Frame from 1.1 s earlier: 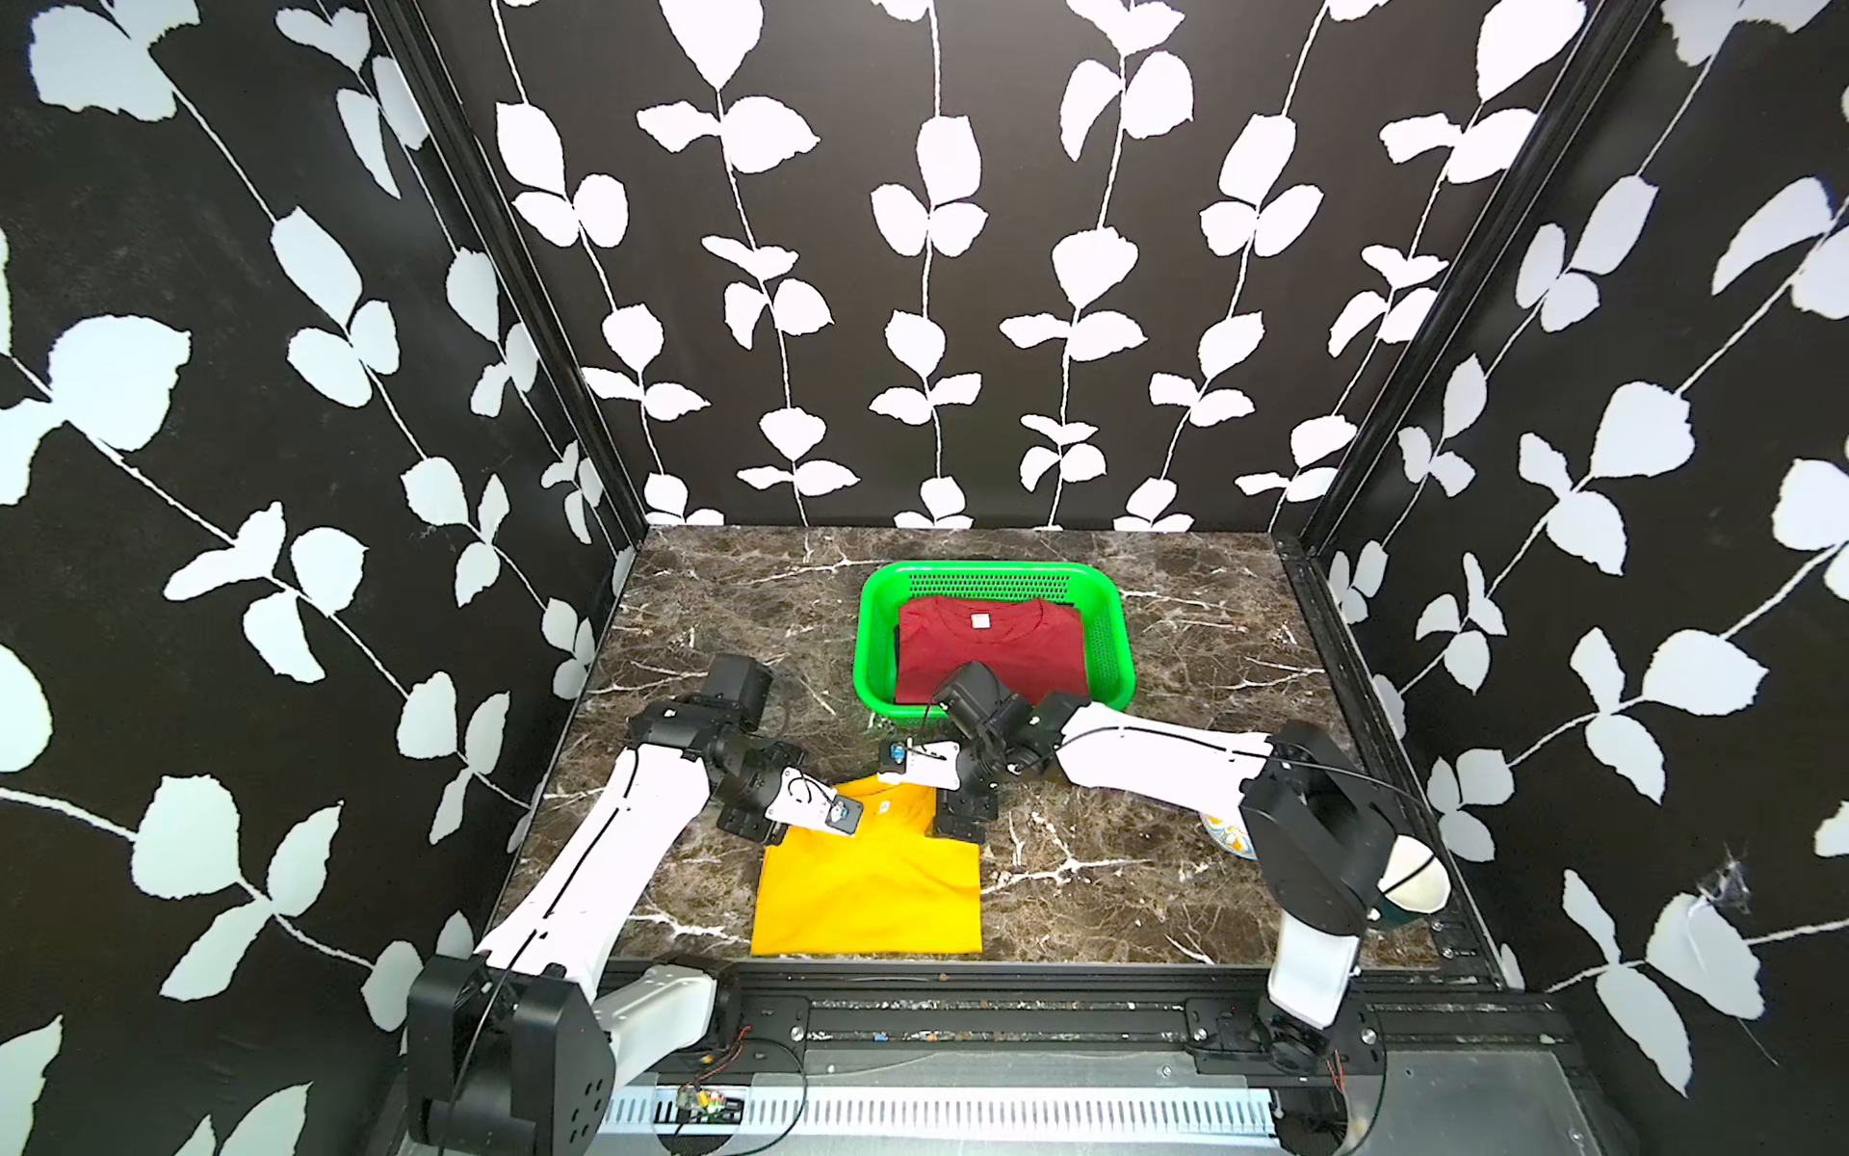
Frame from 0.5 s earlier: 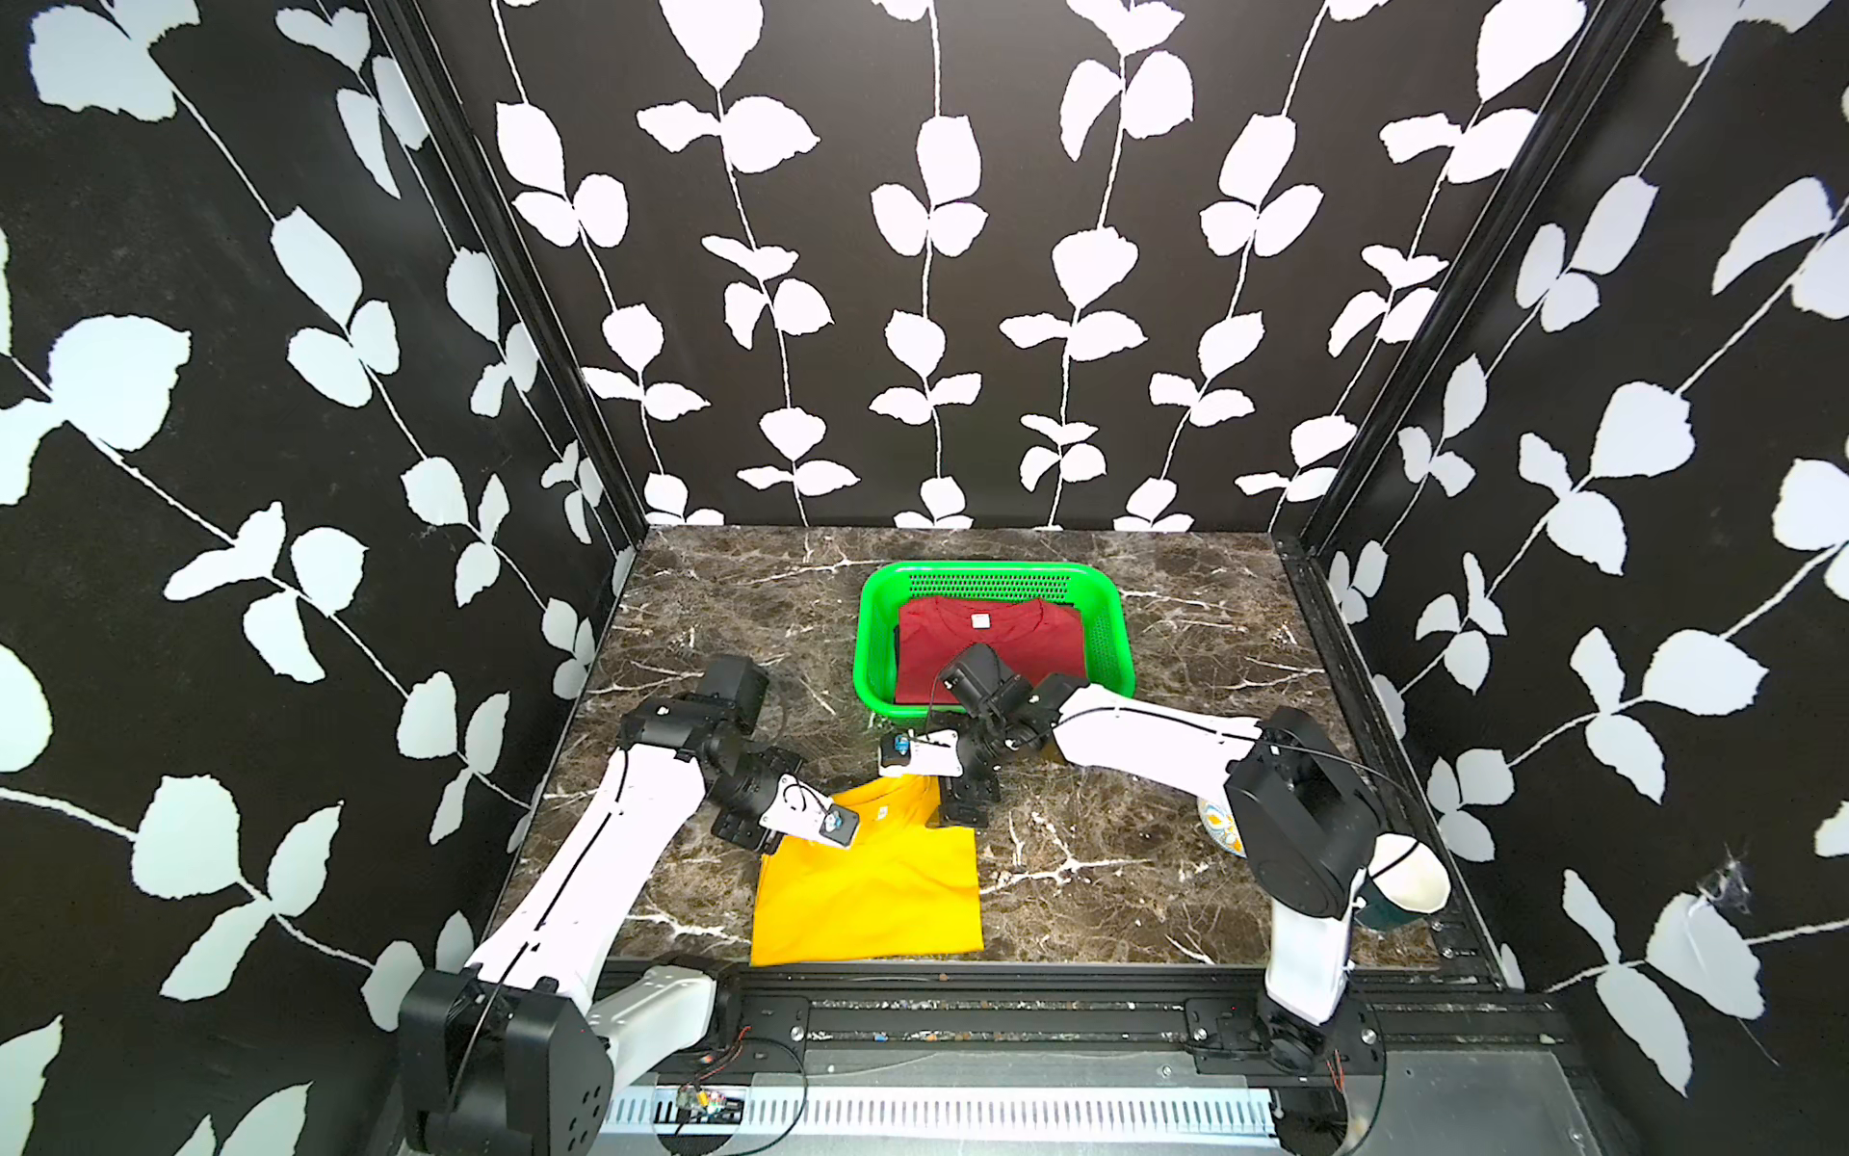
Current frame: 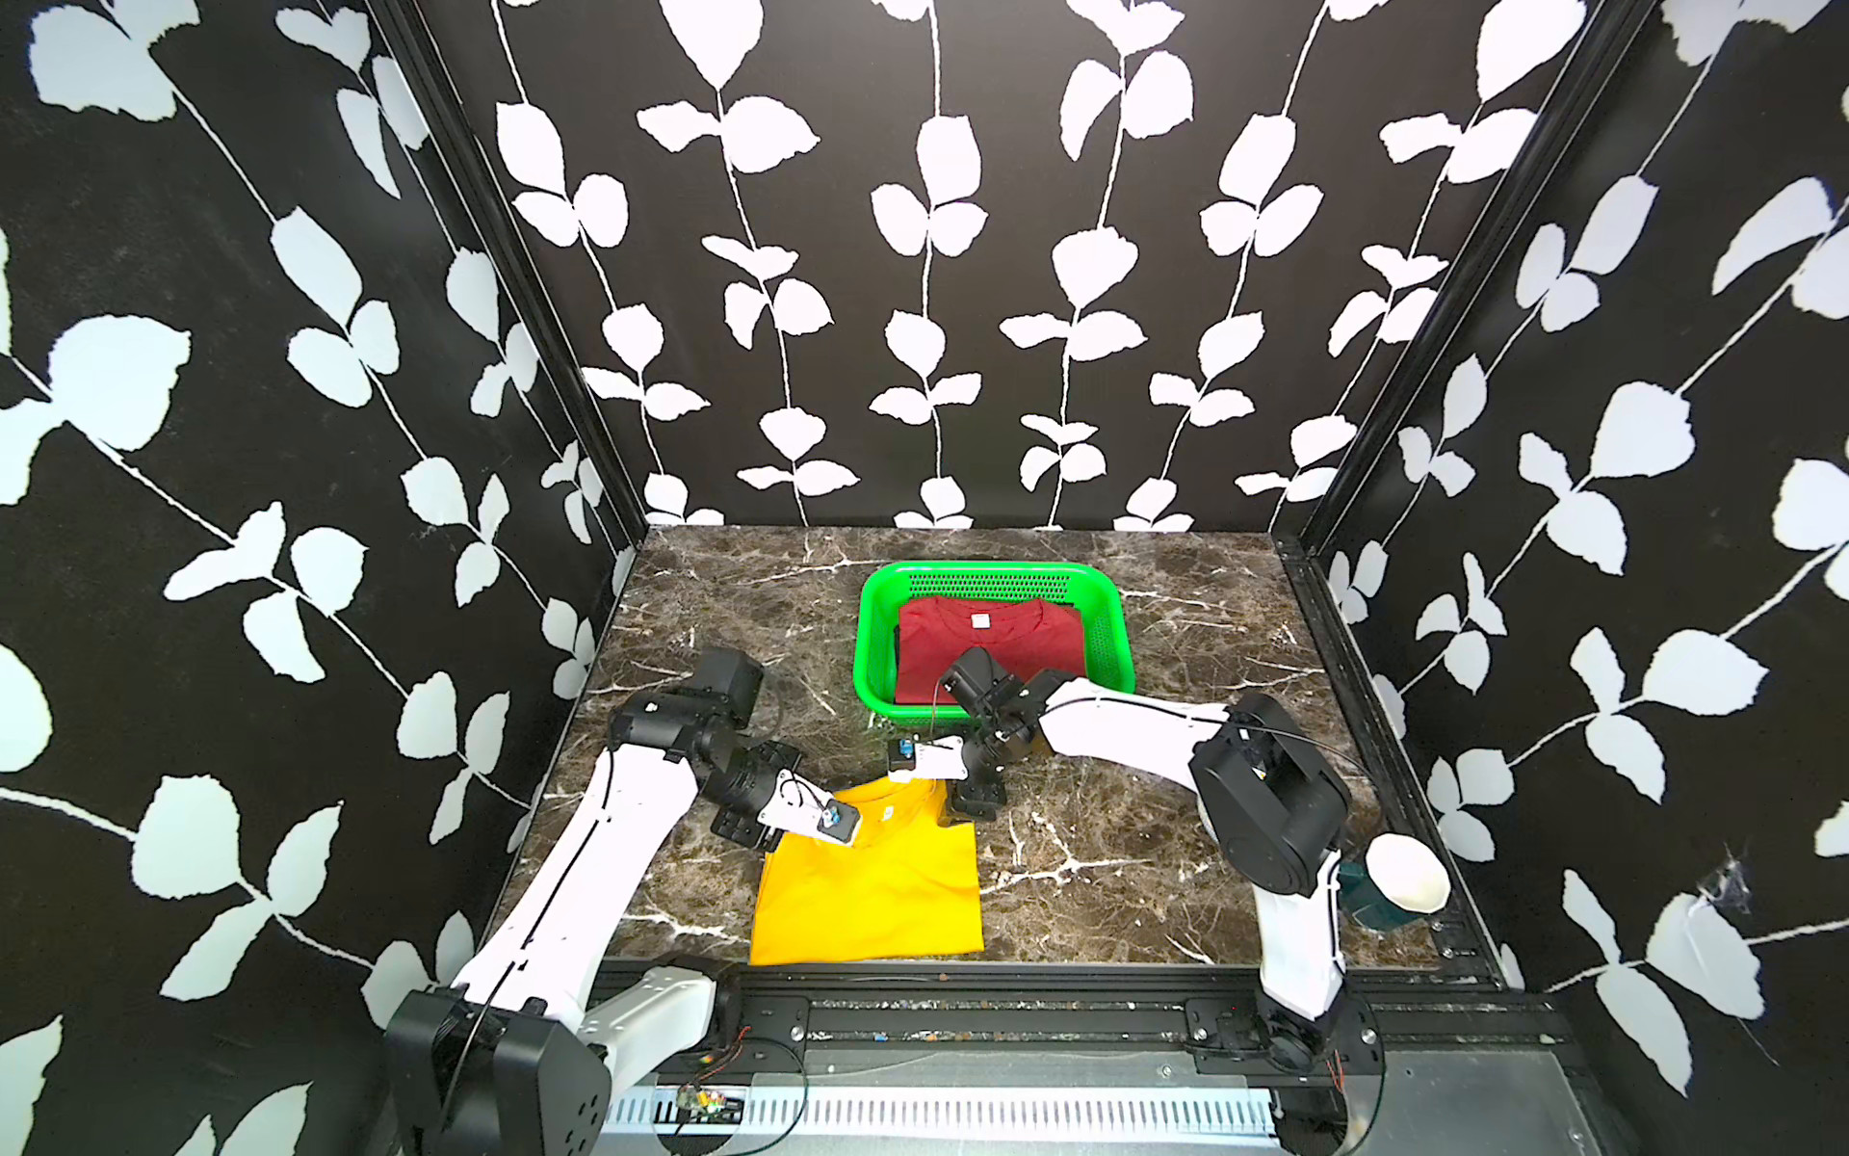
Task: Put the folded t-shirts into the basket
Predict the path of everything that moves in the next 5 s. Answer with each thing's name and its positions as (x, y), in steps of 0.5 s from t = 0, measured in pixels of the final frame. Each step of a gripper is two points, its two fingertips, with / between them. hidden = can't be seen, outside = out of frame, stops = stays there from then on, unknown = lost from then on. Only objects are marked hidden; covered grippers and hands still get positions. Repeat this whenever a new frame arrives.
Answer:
yellow folded t-shirt: (870, 873) (871, 873) (933, 816) (979, 730) (1000, 673) (994, 679) (991, 668) (997, 647) stops
robot's left gripper: (813, 820)/(812, 822) (816, 801)/(815, 803) (846, 767)/(845, 769) (894, 663)/(894, 664) (912, 622)/(912, 623) (911, 612)/(912, 613) (914, 620)/(915, 621) (919, 601)/(920, 602) (918, 600)/(919, 601) (902, 580)/(915, 610) (928, 594)/(943, 623)
robot's right gripper: (941, 825)/(938, 777) (968, 820)/(968, 819) (1015, 799)/(1014, 797) (1081, 669)/(1082, 667) (1081, 642)/(1082, 640) (1079, 627)/(1079, 625) (1069, 630)/(1070, 628) (1072, 607)/(1073, 606) (1067, 601)/(1068, 600) (1081, 602)/(1094, 592) (1042, 633)/(1049, 634)

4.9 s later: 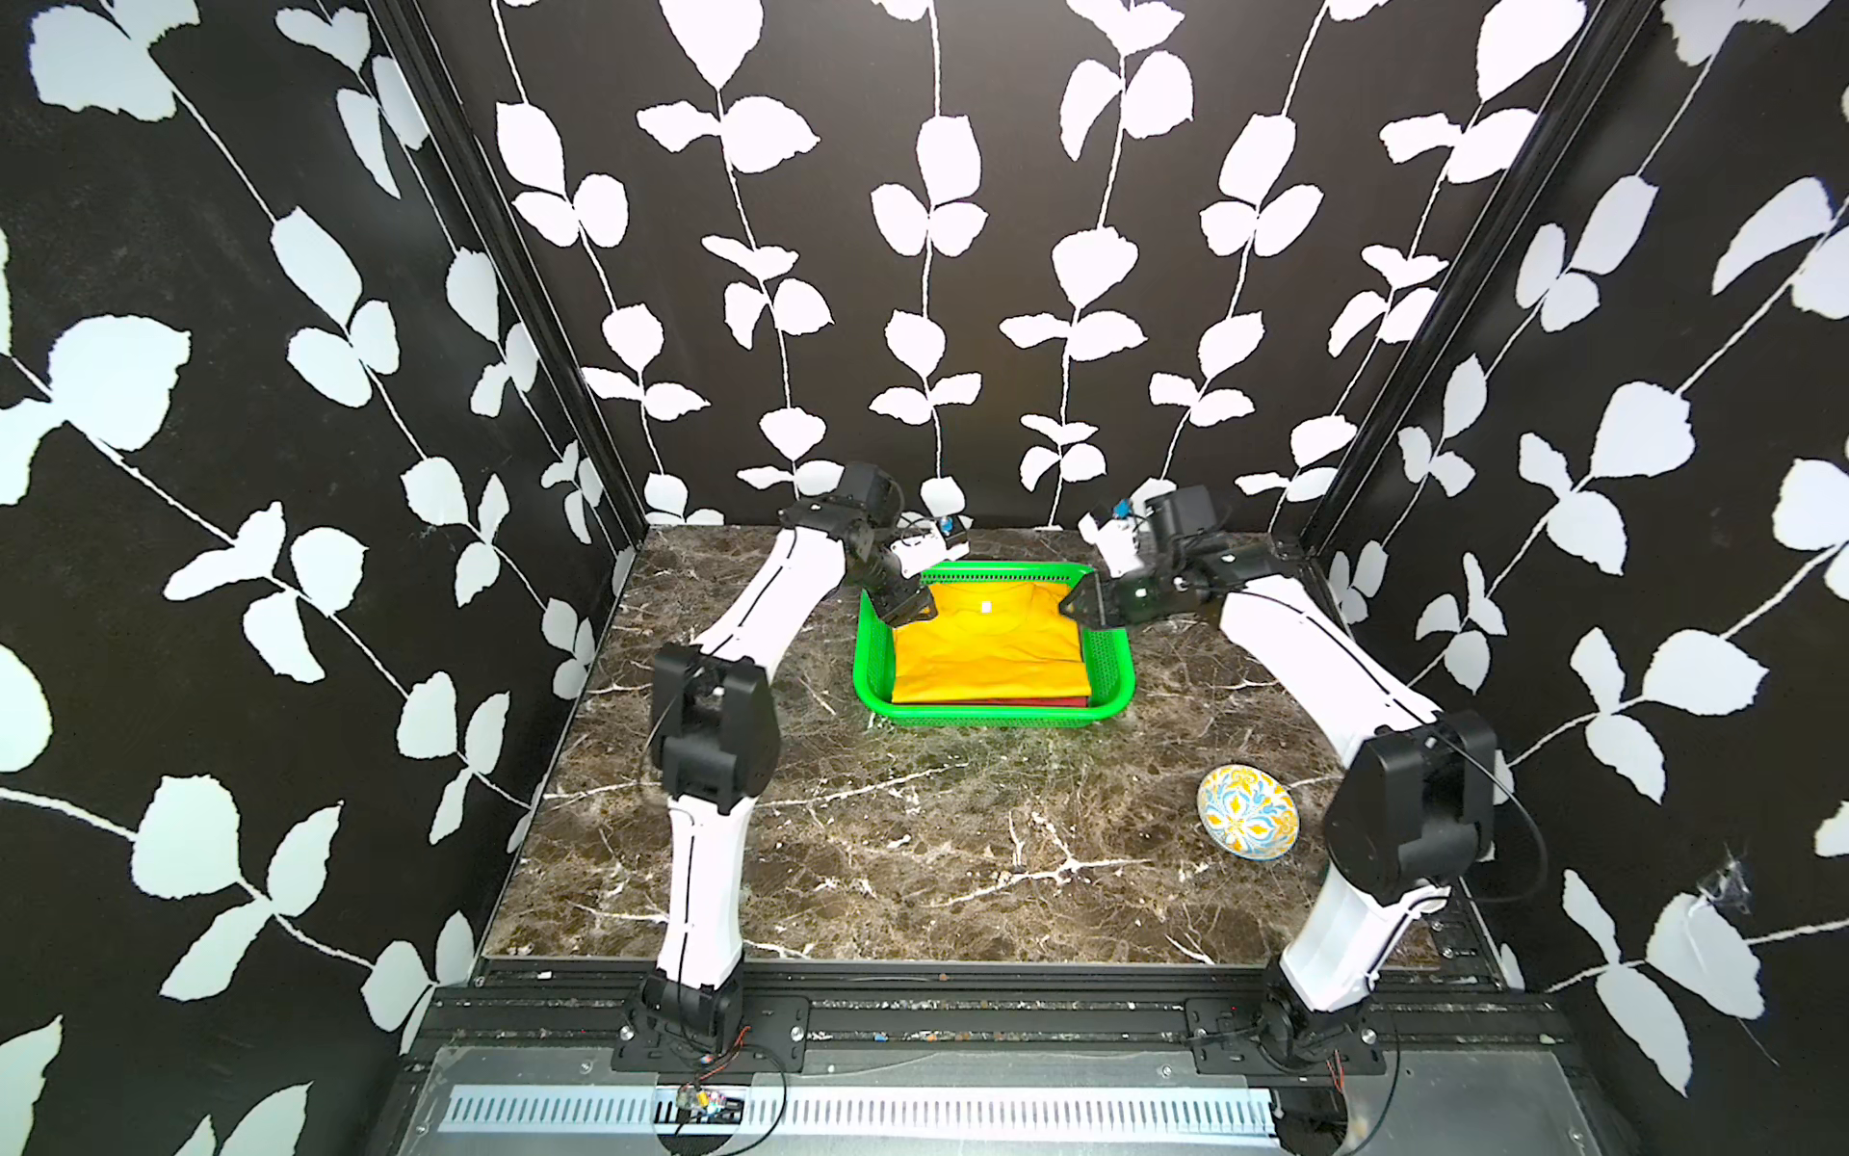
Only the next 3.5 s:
robot's left gripper: (919, 584)/(935, 615) (934, 674)/(947, 696) (924, 675)/(939, 698) (905, 665)/(918, 694) (888, 619)/(906, 653) (724, 632)/(794, 653) (729, 705)/(795, 716) (726, 682)/(792, 688)
robot's right gripper: (1057, 608)/(1070, 608) (1031, 702)/(1035, 703) (1048, 709)/(1057, 710) (1052, 678)/(1063, 681) (1055, 704)/(1068, 707) (1135, 645)/(1207, 642) (1184, 719)/(1257, 712) (1176, 711)/(1243, 707)

